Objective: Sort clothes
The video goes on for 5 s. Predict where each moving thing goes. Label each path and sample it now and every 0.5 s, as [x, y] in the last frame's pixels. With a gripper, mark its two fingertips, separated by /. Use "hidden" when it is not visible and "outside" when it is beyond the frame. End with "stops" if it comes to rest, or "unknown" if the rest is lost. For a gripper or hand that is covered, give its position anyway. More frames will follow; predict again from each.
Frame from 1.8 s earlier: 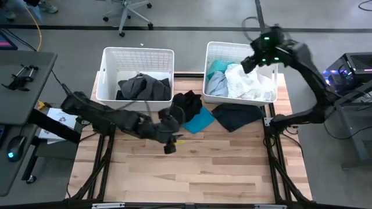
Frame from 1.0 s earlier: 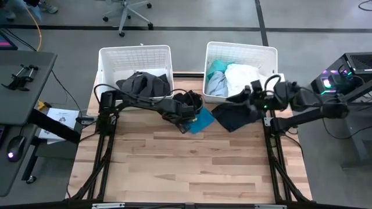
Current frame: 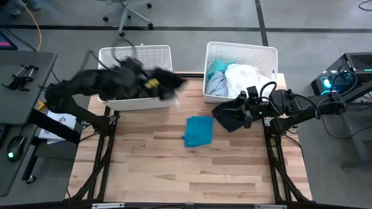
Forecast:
white plastic basket: [135, 77] [135, 77] [131, 71] [130, 70] [130, 71] [137, 82] [144, 91] stops
black garment: [166, 83] [143, 85] [142, 80] [133, 78] [136, 78] [140, 88] [145, 90] [144, 84] [142, 84] [144, 84] [146, 84]
dark gray garment: [143, 86] [143, 87] [140, 82] [138, 81] [138, 81] [145, 93] [153, 100] stops
robot's left gripper: [156, 71]/[156, 71] [135, 76]/[135, 76] [140, 86]/[140, 86] [138, 73]/[142, 74] [138, 84]/[140, 85] [151, 97]/[152, 97] [161, 90]/[162, 91] [145, 82]/[146, 83] [143, 81]/[149, 84] [149, 97]/[153, 100] [147, 86]/[150, 88]
robot's right gripper: [222, 110]/[222, 104] [220, 111]/[220, 105] [221, 113]/[220, 107] [221, 113]/[221, 108] [221, 114]/[221, 109] [221, 116]/[221, 111] [222, 130]/[223, 123] [226, 144]/[230, 137] [228, 139]/[232, 133] [224, 142]/[229, 137] [223, 142]/[227, 137]

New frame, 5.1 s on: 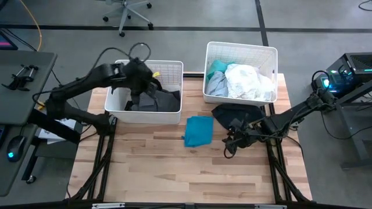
white plastic basket: [241, 74] [241, 74] [241, 74] [241, 74] [241, 74] [241, 74] [241, 74] [239, 78] [238, 83] [237, 88] [237, 88]
bright blue cloth: [198, 131] [198, 131] [198, 132] [194, 132] [195, 137] [220, 88] [239, 84] [240, 88] [237, 91] [235, 93] [235, 93]
navy cloth: [235, 116] [235, 117] [230, 121] [227, 126] [227, 126] [227, 126] [227, 126] [227, 128] [227, 130] [226, 132] [217, 136]
white garment: [248, 83] [248, 83] [248, 83] [248, 83] [248, 83] [248, 83] [248, 83] [247, 86] [247, 90] [246, 93] [246, 93]
pale blue garment: [217, 85] [217, 85] [217, 85] [217, 85] [217, 85] [217, 85] [217, 85] [216, 88] [214, 92] [213, 95] [213, 95]
mint green cloth: [219, 69] [219, 69] [219, 69] [219, 69] [219, 69] [219, 69] [219, 69] [217, 73] [215, 78] [213, 82] [213, 82]
robot's left gripper: [148, 83]/[151, 85] [157, 89]/[159, 91] [160, 95]/[162, 98] [160, 96]/[162, 99] [160, 96]/[162, 99] [159, 91]/[161, 93] [162, 79]/[164, 82] [163, 81]/[164, 84] [165, 78]/[167, 81] [166, 81]/[167, 83] [168, 89]/[169, 93]
robot's right gripper: [223, 140]/[227, 135] [233, 120]/[239, 115] [216, 134]/[219, 131] [195, 137]/[197, 131] [196, 143]/[197, 142] [213, 98]/[213, 97] [241, 86]/[241, 86] [231, 101]/[237, 100] [230, 90]/[236, 88] [228, 135]/[234, 130] [221, 142]/[224, 142]

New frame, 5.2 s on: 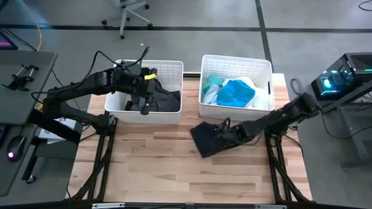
navy cloth: [212, 138] [192, 120] [193, 116] [190, 112] [172, 103] [154, 93] [147, 90] [155, 94] [156, 89] [157, 84] [157, 84]
dark gray garment: [153, 101] [153, 101] [153, 101] [153, 101] [153, 101] [153, 101] [153, 101] [153, 100] [154, 96] stops
robot's left gripper: [169, 95]/[169, 99] [187, 100]/[183, 111] [202, 110]/[196, 121] [195, 112]/[195, 114] [157, 79]/[157, 81] [141, 85]/[146, 88] [148, 82]/[150, 87] [140, 105]/[139, 111] [143, 106]/[144, 110] [139, 113]/[140, 117] [139, 107]/[140, 111]
robot's right gripper: [218, 143]/[218, 143] [204, 122]/[204, 122] [196, 111]/[197, 111] [195, 106]/[196, 103] [204, 76]/[207, 71] [208, 96]/[211, 92] [239, 124]/[244, 120] [230, 114]/[234, 111] [215, 103]/[219, 99] [243, 124]/[247, 120] [243, 116]/[247, 112]

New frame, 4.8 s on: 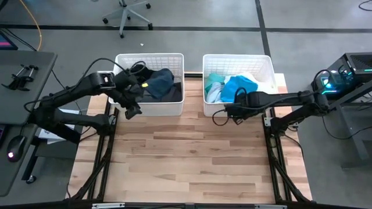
black garment: [142, 75] [142, 75] [142, 75] [136, 75] stops
navy cloth: [157, 84] [157, 84] [157, 84] [152, 84] stops
robot's left gripper: [139, 109]/[141, 113] [163, 89]/[164, 93] [187, 85]/[189, 90] [173, 80]/[175, 85] [166, 69]/[168, 74] [151, 66]/[154, 71] [146, 64]/[149, 68] [153, 74]/[155, 76] [135, 74]/[136, 77] [114, 81]/[114, 85] [107, 85]/[106, 88]
robot's right gripper: [246, 111]/[251, 107] [227, 97]/[231, 94] [218, 76]/[223, 73] [206, 89]/[210, 86] [200, 89]/[205, 86] [224, 97]/[228, 92] [242, 132]/[241, 130] [247, 129]/[247, 129] [240, 131]/[240, 131] [236, 128]/[236, 128] [234, 122]/[234, 122]

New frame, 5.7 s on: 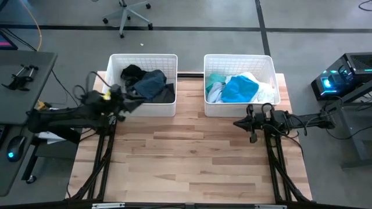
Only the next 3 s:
robot's left gripper: [145, 98]/[143, 100] [146, 121]/[146, 121] [145, 114]/[145, 114] [147, 120]/[147, 120] [146, 123]/[146, 123] stops

